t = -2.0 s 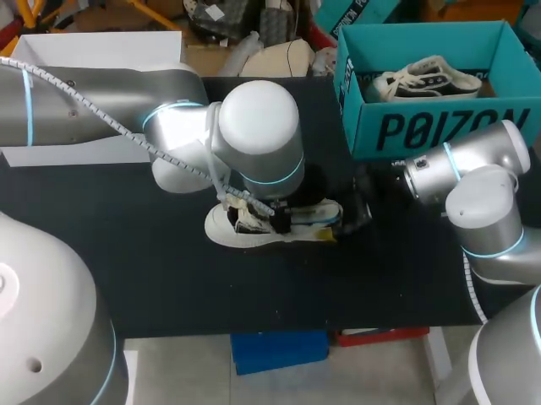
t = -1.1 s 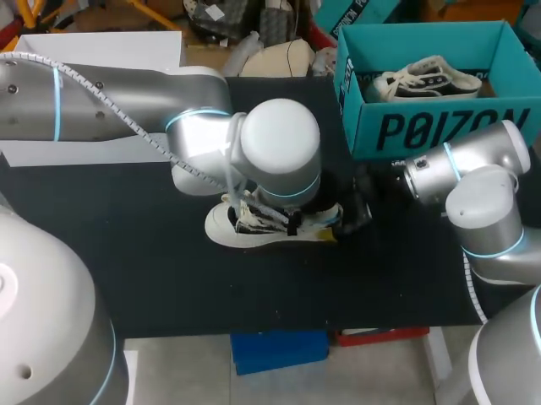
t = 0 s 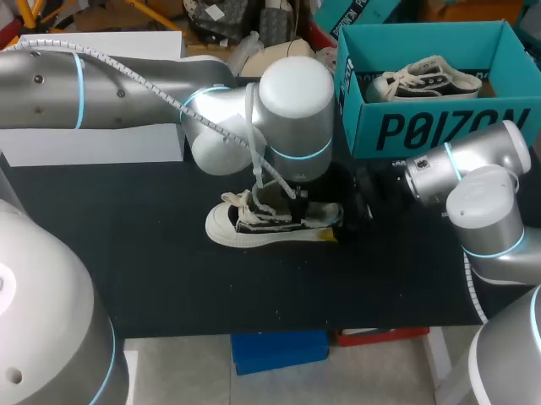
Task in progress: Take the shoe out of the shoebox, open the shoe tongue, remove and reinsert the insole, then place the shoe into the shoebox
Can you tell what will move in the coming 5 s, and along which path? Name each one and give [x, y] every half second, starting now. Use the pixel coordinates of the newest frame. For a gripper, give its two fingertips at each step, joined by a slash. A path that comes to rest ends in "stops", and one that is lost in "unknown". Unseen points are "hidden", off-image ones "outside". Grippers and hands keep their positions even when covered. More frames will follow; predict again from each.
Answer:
robot's left gripper: [310, 202]/[309, 214] [304, 208]/[304, 208] [308, 216]/[308, 216] [304, 225]/[304, 225] [305, 228]/[305, 228] [306, 222]/[304, 233] [299, 216]/[302, 234] [294, 203]/[298, 224] [296, 196]/[301, 217] [306, 208]/[307, 209] [309, 202]/[309, 203]

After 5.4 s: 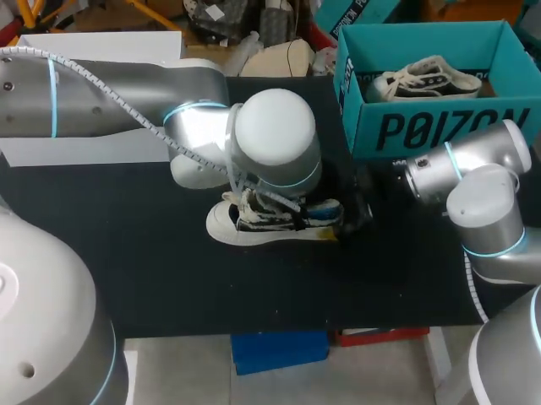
blue insole: [285, 218] [285, 217] [287, 216] [289, 215] [290, 216] [292, 216] [293, 217] [295, 217] [292, 213] [302, 198] [322, 177]
robot's left gripper: [308, 195]/[308, 196] [305, 197]/[305, 197] [310, 201]/[310, 201] [321, 200]/[321, 201] [315, 192]/[316, 213] [315, 185]/[319, 219] [329, 187]/[332, 215] [337, 198]/[338, 205] [338, 199]/[339, 204] [349, 189]/[349, 193] [392, 155]/[392, 160]

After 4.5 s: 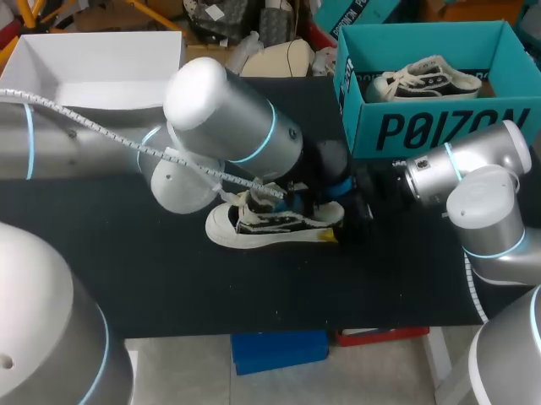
blue insole: [302, 198] [322, 177] [331, 163] [329, 164] [325, 163] [319, 159] [315, 146] [319, 143] [318, 144] [317, 146] [324, 139]
robot's left gripper: [349, 189]/[349, 193] [392, 155]/[392, 160] [388, 142]/[388, 147] [383, 131]/[384, 135] [368, 116]/[369, 119] [358, 106]/[360, 109] [346, 85]/[347, 88] [353, 82]/[353, 85] [354, 87]/[354, 88] [352, 79]/[353, 80] [356, 54]/[357, 55]

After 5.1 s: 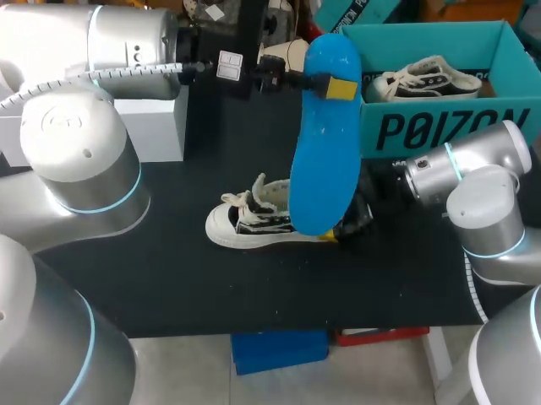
robot's left gripper: [358, 53]/[359, 53] [359, 42]/[360, 42] stops
robot's right gripper: [320, 235]/[315, 208] [320, 235]/[315, 208] [323, 239]/[318, 208] [339, 236]/[333, 204] [334, 231]/[330, 198] [321, 232]/[317, 198] [317, 232]/[314, 199] [315, 234]/[311, 200] [324, 231]/[320, 198] [335, 231]/[332, 199] [336, 236]/[332, 204]

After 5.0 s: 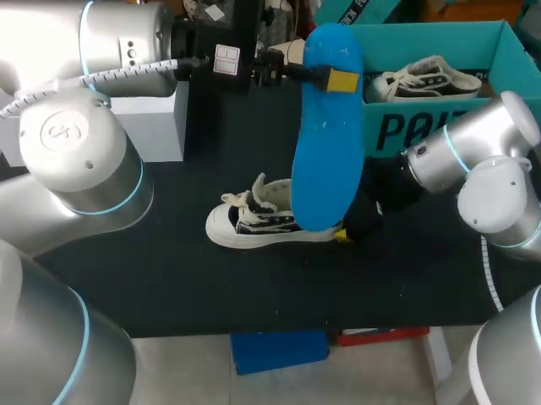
black and white sneaker: [275, 218] [275, 218] [275, 218] [275, 218] [275, 218] [275, 218] [276, 208] [279, 192] [282, 176] [300, 164] [304, 167]
robot's right gripper: [336, 236]/[332, 204] [336, 238]/[332, 206] [338, 228]/[334, 196] [328, 215]/[323, 181] [308, 209]/[302, 175] [292, 212]/[285, 180] [286, 206]/[284, 197] [284, 201]/[284, 201] [290, 170]/[290, 170] [317, 149]/[318, 149] [318, 157]/[319, 157]

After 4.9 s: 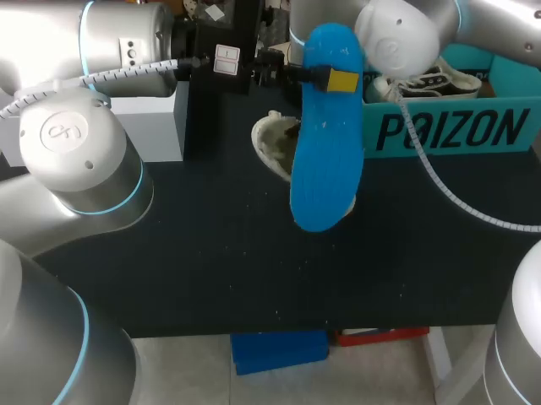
black and white sneaker: [304, 165] [303, 175] [302, 179] [301, 184] stops
robot's right gripper: [318, 155]/[318, 155] [322, 168]/[322, 168] [312, 173]/[312, 173] [313, 184]/[313, 184] [296, 170]/[320, 171] [299, 166]/[339, 170] [299, 166]/[339, 170] [299, 146]/[336, 161] [310, 133]/[338, 158] [319, 125]/[336, 156] [323, 122]/[332, 154]

